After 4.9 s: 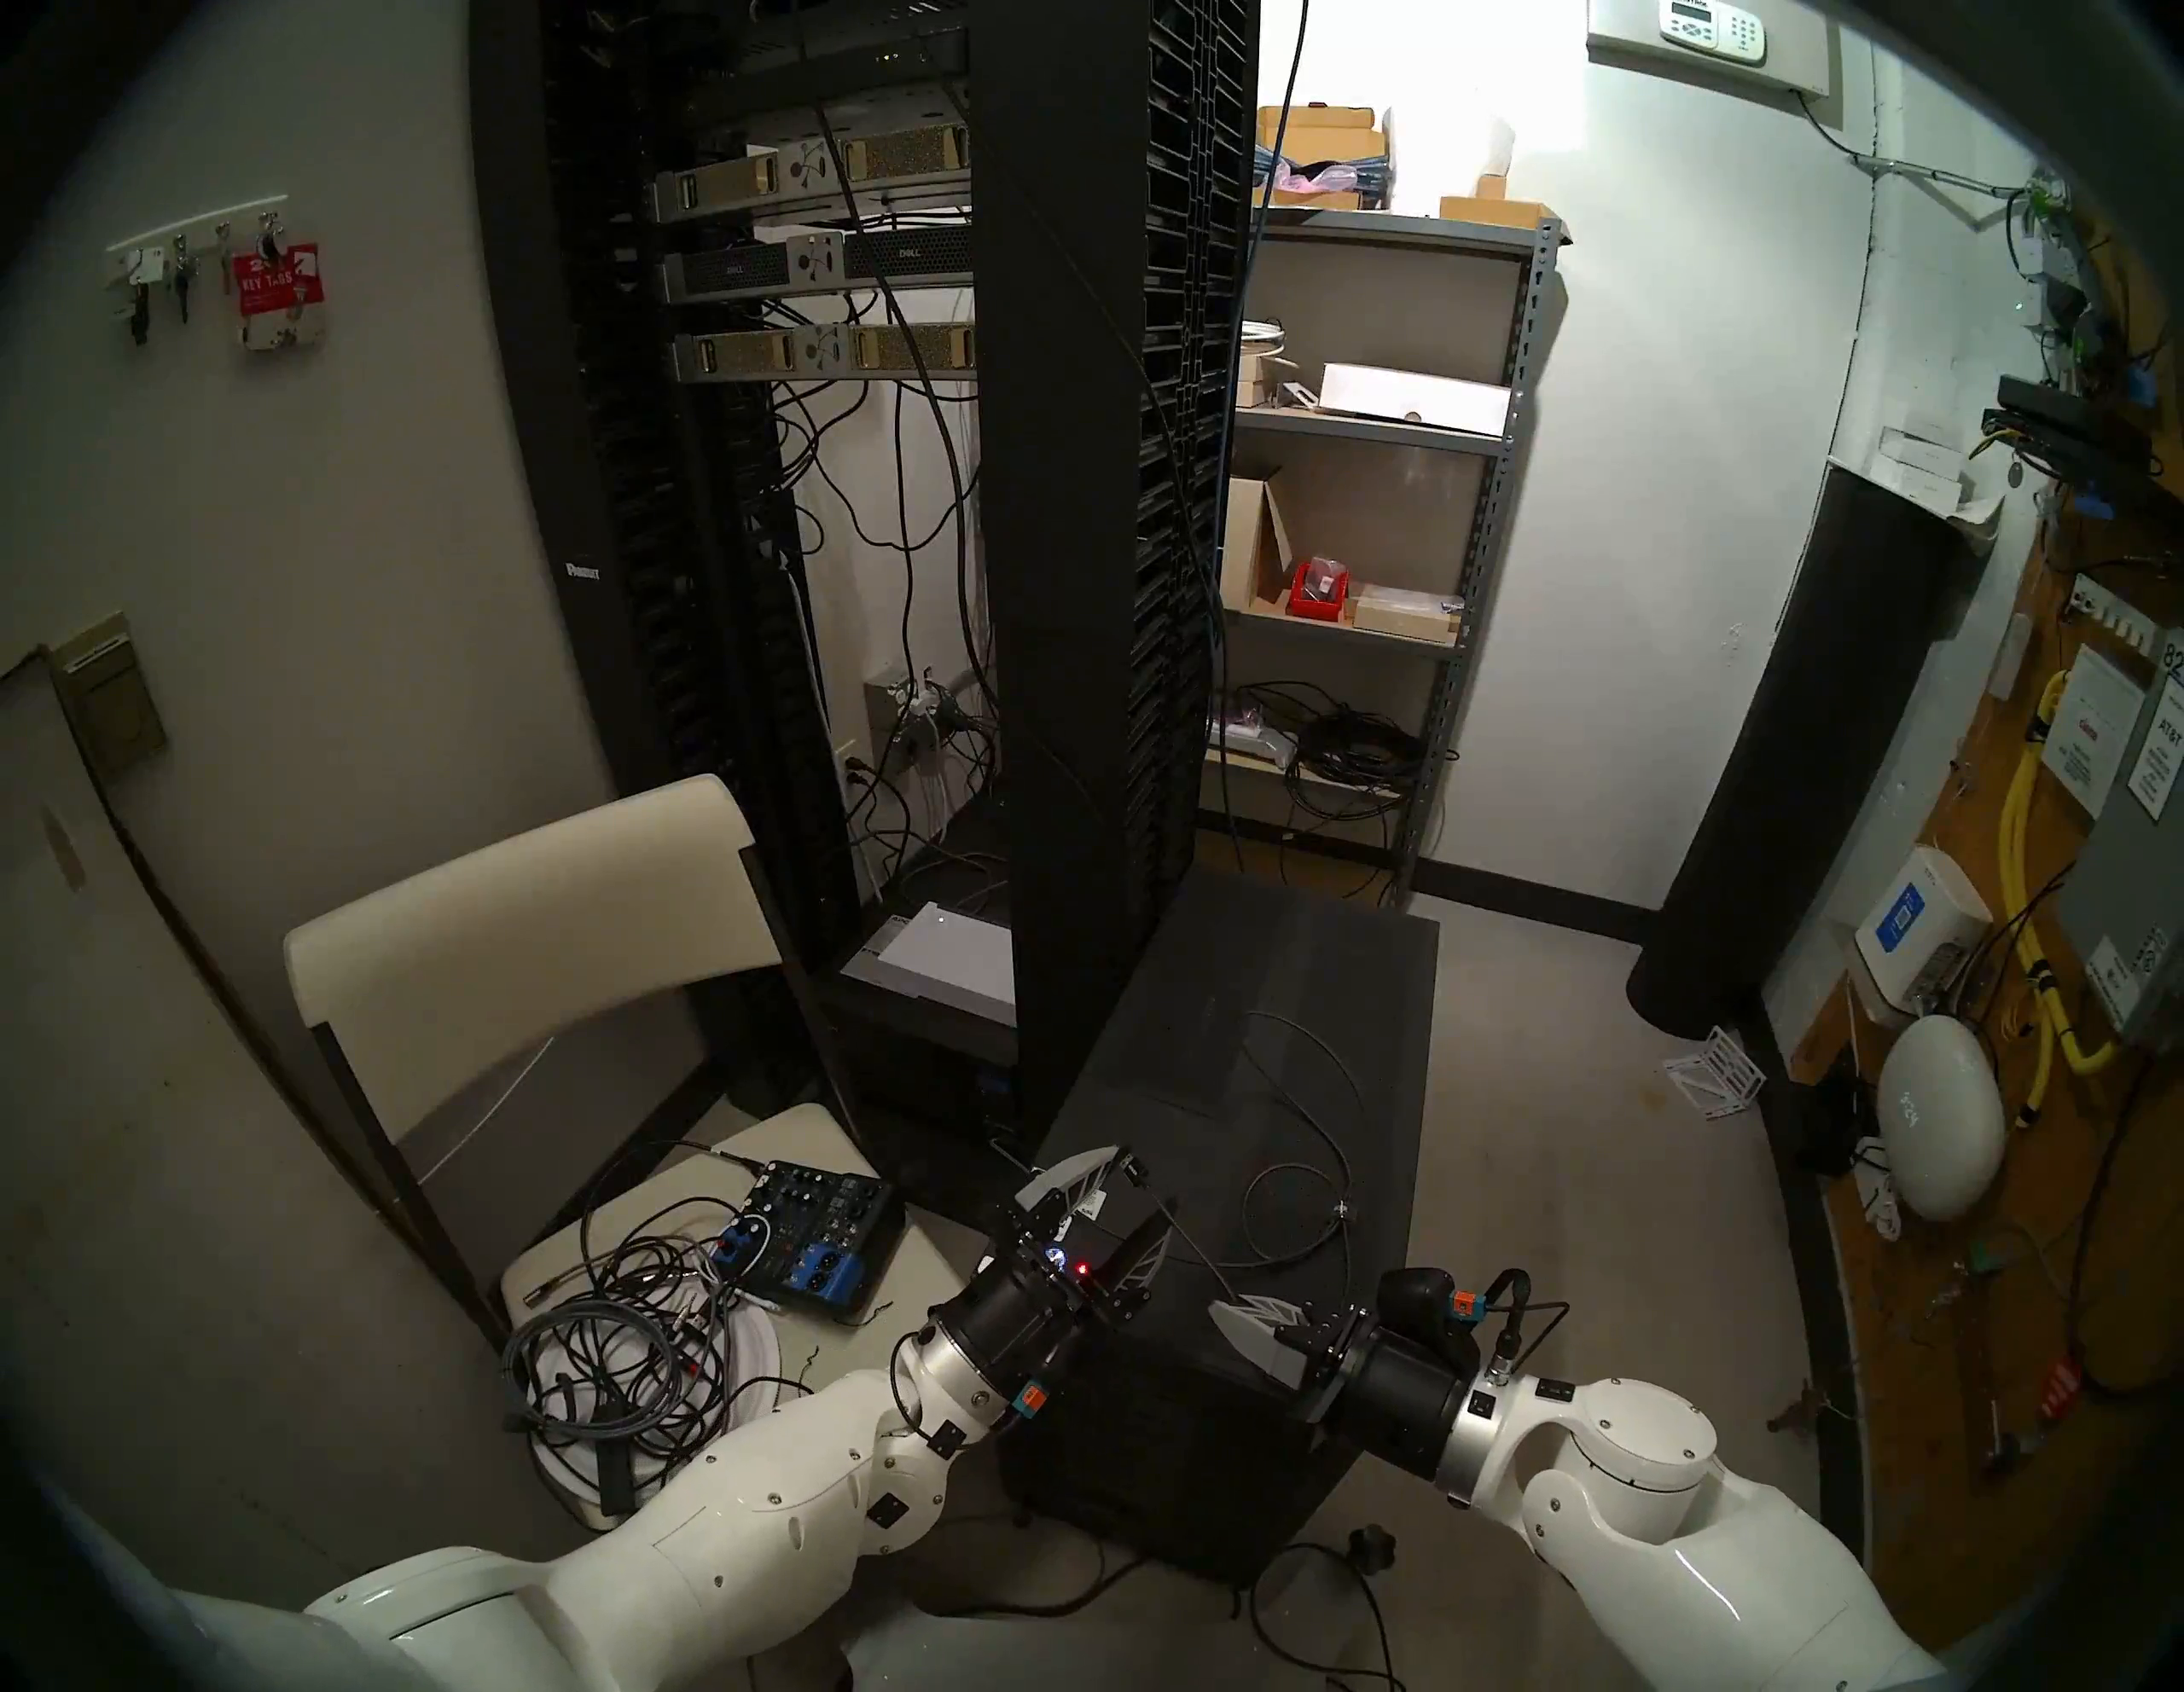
robot's left gripper: (1129, 1145)/(1171, 1197) (1136, 1181)/(1164, 1216) (1147, 1178)/(1172, 1213) (1139, 1161)/(1167, 1200) (1143, 1173)/(1159, 1195) (1144, 1190)/(1146, 1194) (1145, 1198)/(1147, 1201) (1140, 1182)/(1142, 1185) (1128, 1159)/(1130, 1162) (1131, 1175)/(1134, 1178) (1114, 1166)/(1116, 1168)
robot's right gripper: (1206, 1294)/(1204, 1296) (1192, 1294)/(1190, 1296) (1179, 1300)/(1177, 1302) (1180, 1308)/(1178, 1310) (1181, 1322)/(1178, 1323) (1175, 1321)/(1173, 1323) (1185, 1314)/(1165, 1334) (1246, 1260)/(1176, 1339) (1208, 1386)/(1186, 1428) (1189, 1476)/(1187, 1479) (1189, 1399)/(1187, 1402)

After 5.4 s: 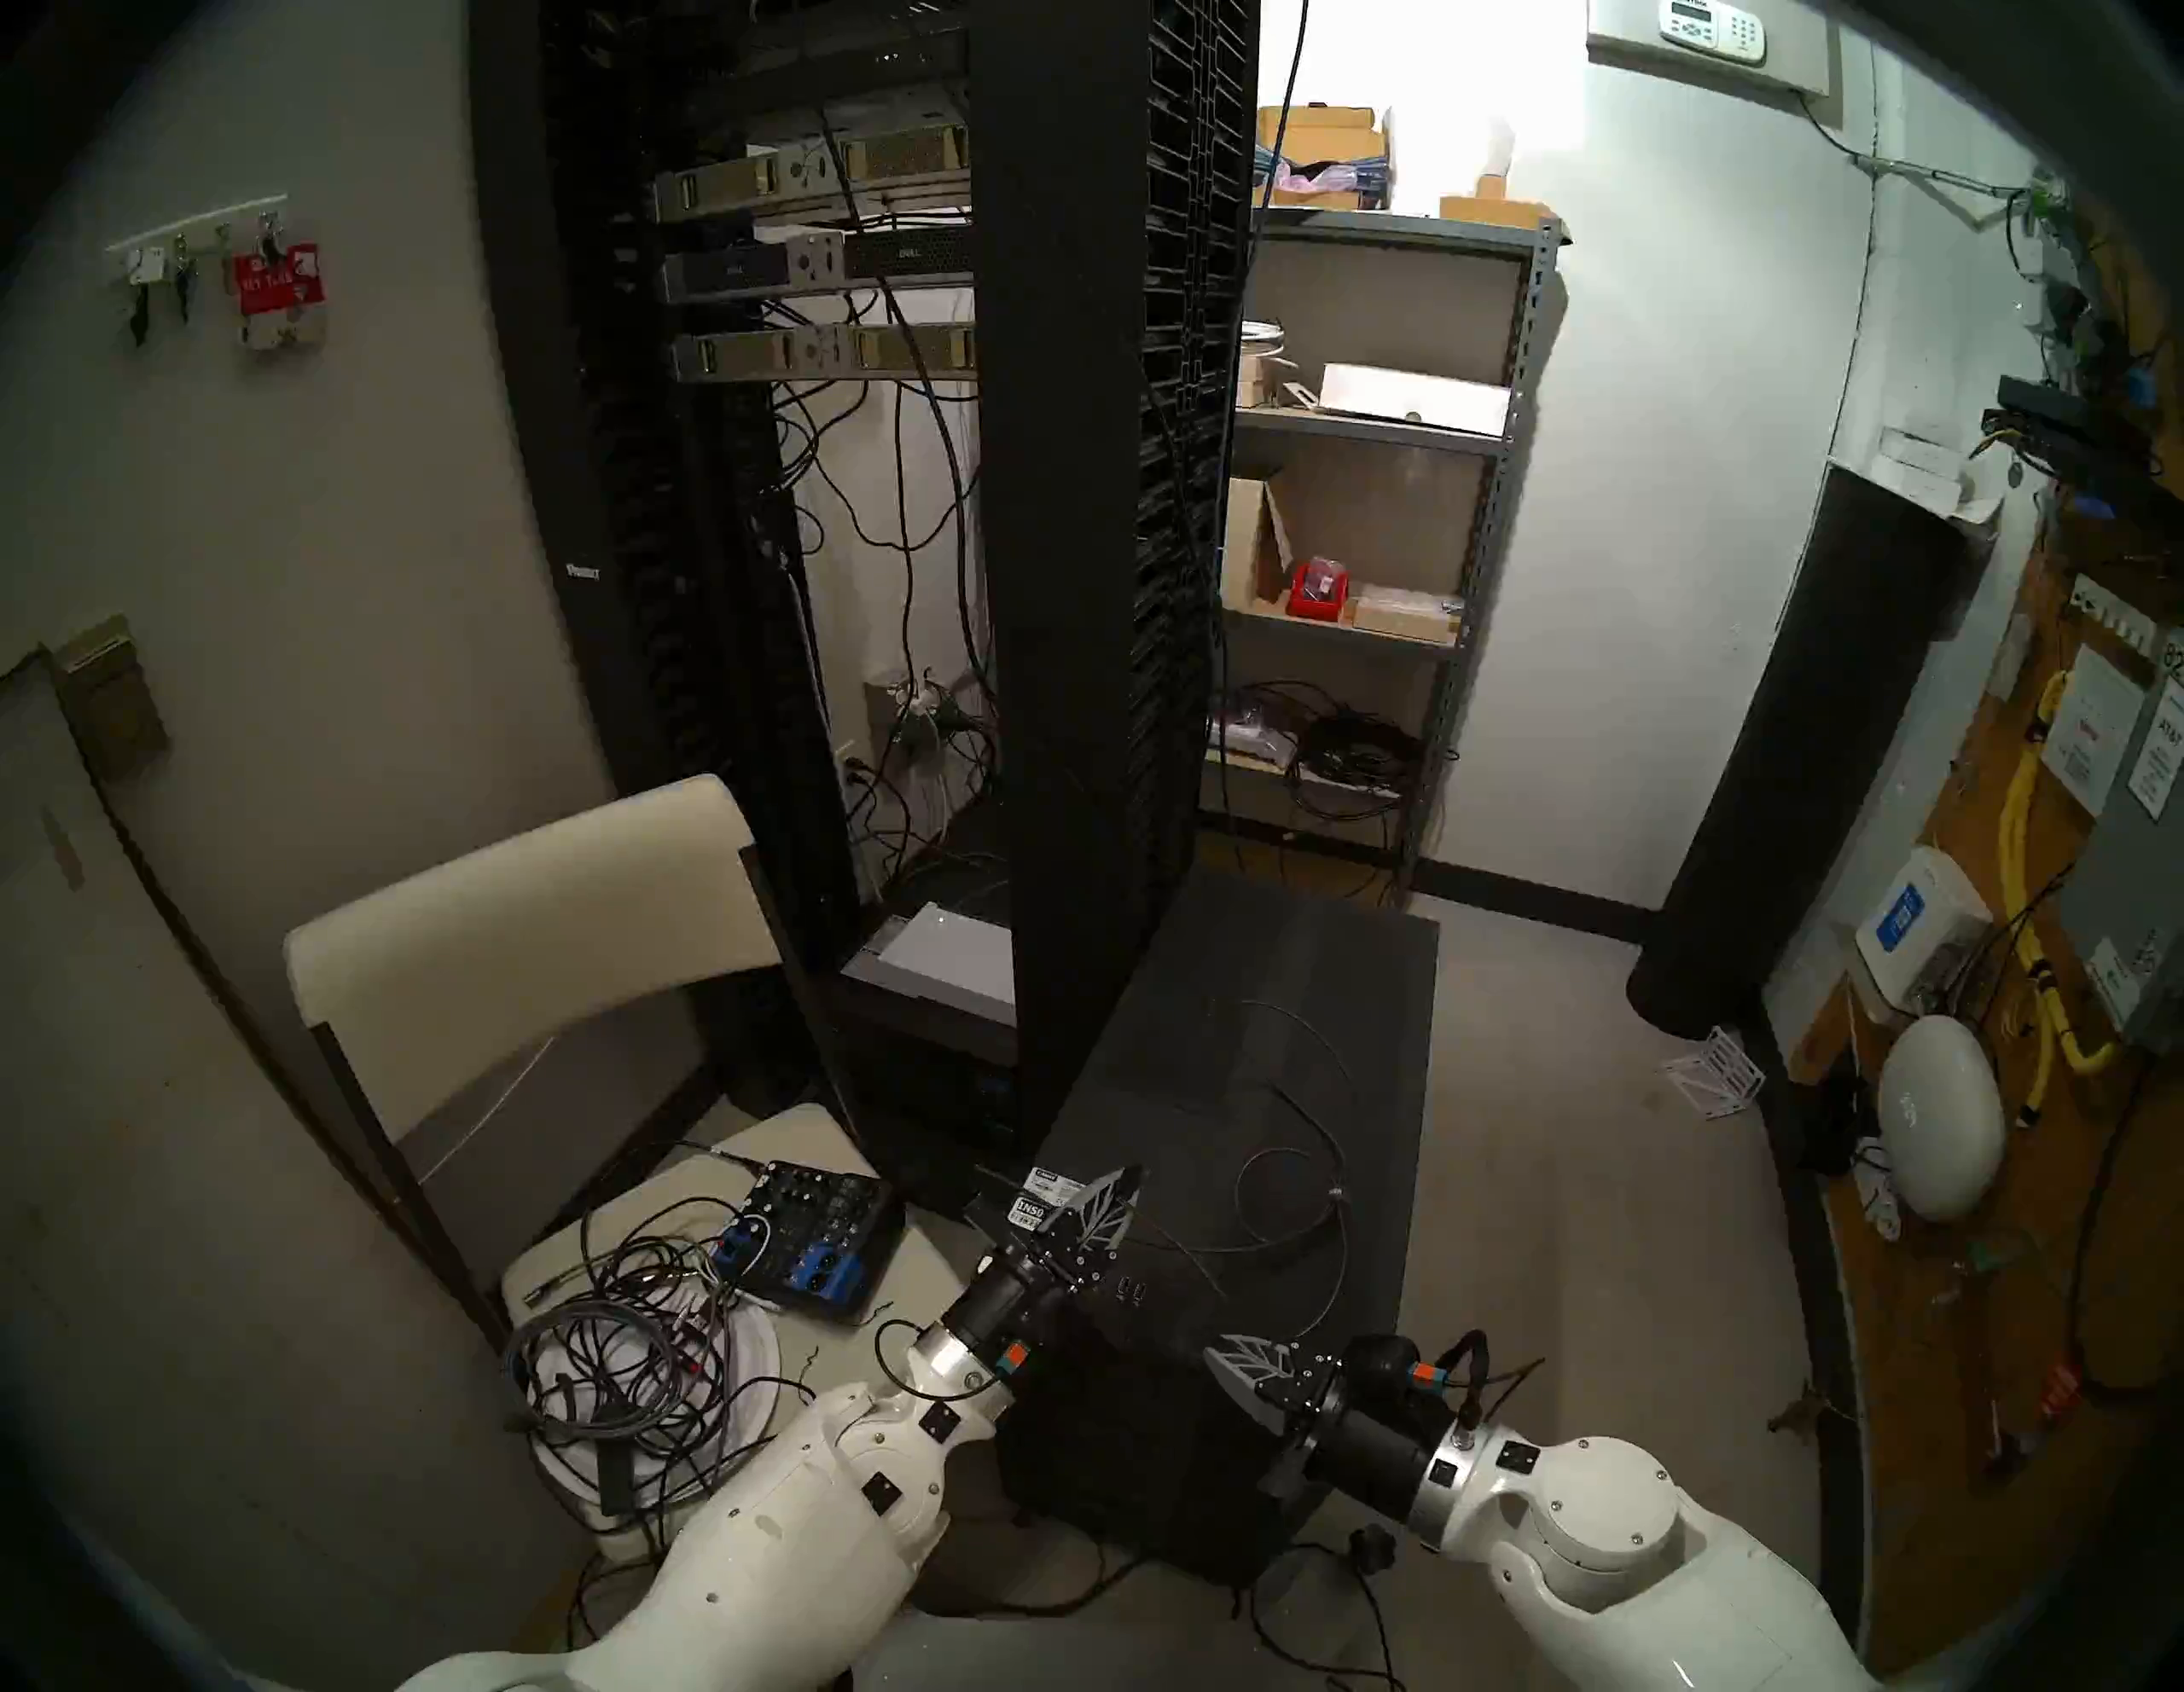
thin black USB cable: (1228, 1190) (1239, 1163) (1239, 1150) (1222, 1146) (1205, 1142) stops
robot's left gripper: (1134, 1163)/(1137, 1166) (1129, 1194)/(1132, 1198) (1140, 1202)/(1143, 1205) (1157, 1212)/(1159, 1215) (1179, 1244)/(1182, 1246) (1156, 1221)/(1158, 1223) (1164, 1243)/(1166, 1245) stops
robot's right gripper: (1199, 1338)/(1197, 1341) (1221, 1291)/(1218, 1293) (1247, 1257)/(1244, 1259) (1268, 1229)/(1265, 1231) (1228, 1253)/(1226, 1255) (1188, 1250)/(1181, 1258) stops

